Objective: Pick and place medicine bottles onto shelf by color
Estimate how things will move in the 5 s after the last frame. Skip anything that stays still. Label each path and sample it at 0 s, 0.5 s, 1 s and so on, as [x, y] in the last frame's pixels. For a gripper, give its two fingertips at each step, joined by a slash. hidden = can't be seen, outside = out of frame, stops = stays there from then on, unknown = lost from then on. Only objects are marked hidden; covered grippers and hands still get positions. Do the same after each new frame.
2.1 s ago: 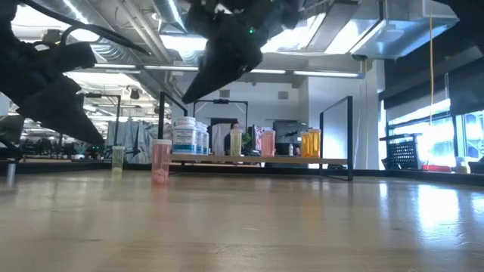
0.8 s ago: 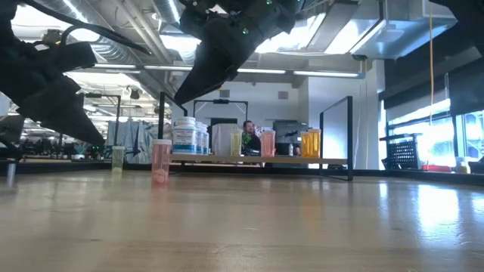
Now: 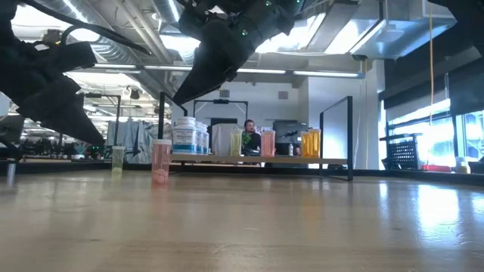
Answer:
pink pill bottle: [161, 161] [161, 161] [161, 161] [161, 161] [161, 161] [160, 161] [174, 161] [196, 138] [228, 95] [253, 90] [268, 112]
robot's left gripper: [99, 139]/[103, 143] [99, 139]/[103, 143] [98, 141]/[100, 145] [97, 141]/[100, 146] [97, 141]/[100, 146] [97, 141]/[100, 146] [97, 141]/[100, 146] [97, 141]/[100, 146] [98, 141]/[99, 146] [102, 137]/[103, 143] [109, 129]/[110, 133]
robot's right gripper: [173, 92]/[174, 95] [170, 90]/[171, 93] [160, 122]/[159, 123] [158, 136]/[158, 136] [158, 135]/[157, 135] [157, 135]/[157, 135] [164, 138]/[164, 138] [193, 118]/[191, 120] [217, 72]/[215, 77] [253, 42]/[252, 47] [264, 91]/[268, 93]

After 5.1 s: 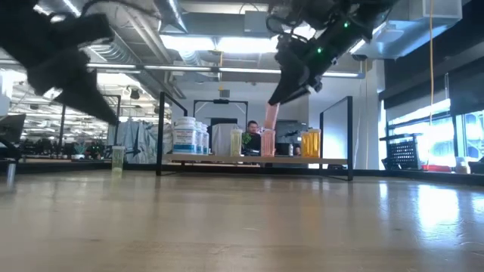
pink pill bottle: [271, 116] [272, 138] [273, 142] stops
robot's left gripper: [116, 121]/[118, 125] [150, 94]/[152, 97] [149, 101]/[151, 104] [149, 101]/[151, 104] [149, 101]/[151, 104] [148, 102]/[149, 105] [148, 102]/[150, 105] [134, 96]/[139, 97] [117, 102]/[125, 101] [115, 123]/[124, 123] [117, 139]/[126, 141]
robot's right gripper: [267, 97]/[271, 98] [268, 122]/[273, 122] [269, 127]/[274, 126] [268, 126]/[274, 127] [266, 127]/[274, 128] [260, 121]/[268, 122] [259, 112]/[269, 111] [257, 69]/[265, 71] [262, 32]/[265, 39] [261, 20]/[263, 30] [261, 20]/[263, 30]

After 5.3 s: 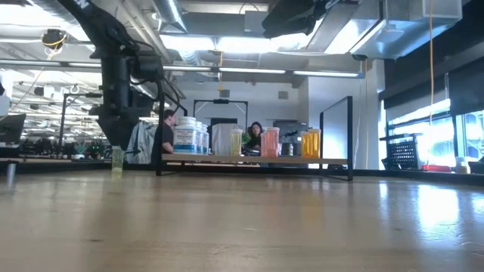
pale green pill bottle: [118, 159] [117, 159] [113, 157] [107, 146] [156, 113] [204, 81] [220, 91] [228, 112] [235, 130] [235, 135] [235, 141]
robot's left gripper: [119, 146]/[127, 147] [118, 150]/[125, 152] [119, 150]/[122, 152] [107, 142]/[109, 143] [138, 107]/[139, 106] [206, 61]/[207, 59] [228, 103]/[228, 103] [239, 116]/[238, 116] [239, 125]/[239, 125] [237, 129]/[237, 130] [239, 131]/[239, 132]
robot's right gripper: [261, 20]/[263, 30] [261, 20]/[263, 30] [261, 20]/[263, 30] [261, 20]/[263, 31] [270, 33]/[271, 41] [280, 32]/[281, 40] [296, 10]/[296, 20] [297, 19]/[297, 23] stops

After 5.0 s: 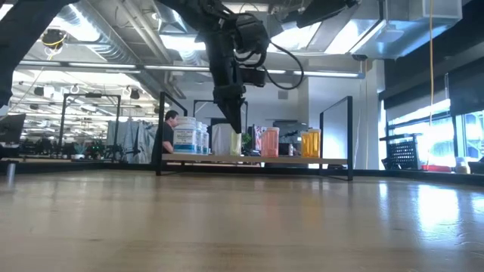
robot's left gripper: [239, 131]/[239, 132] [238, 131]/[238, 133] [239, 131]/[239, 133] [237, 131]/[237, 134] [238, 113]/[237, 117] [218, 66]/[216, 66] [166, 26]/[165, 26] [123, 21]/[123, 21] [93, 40]/[93, 40] outside [95, 7]/[95, 7]
robot's right gripper: [296, 18]/[297, 22] [296, 18]/[297, 22] [296, 18]/[297, 22] [296, 18]/[297, 22] [296, 18]/[297, 22] [296, 18]/[296, 22] [295, 17]/[296, 21] [293, 14]/[295, 19] outside outside outside

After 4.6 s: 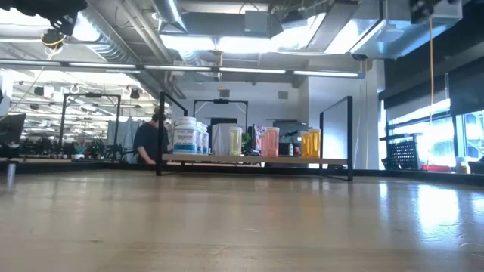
robot's left gripper: [86, 1]/[86, 1] [97, 10]/[97, 10] [109, 46]/[109, 46] [112, 60]/[111, 60] [117, 59]/[116, 58] stops
robot's right gripper: outside outside [400, 19]/[400, 19] [389, 53]/[389, 53] [392, 57]/[391, 58] stops

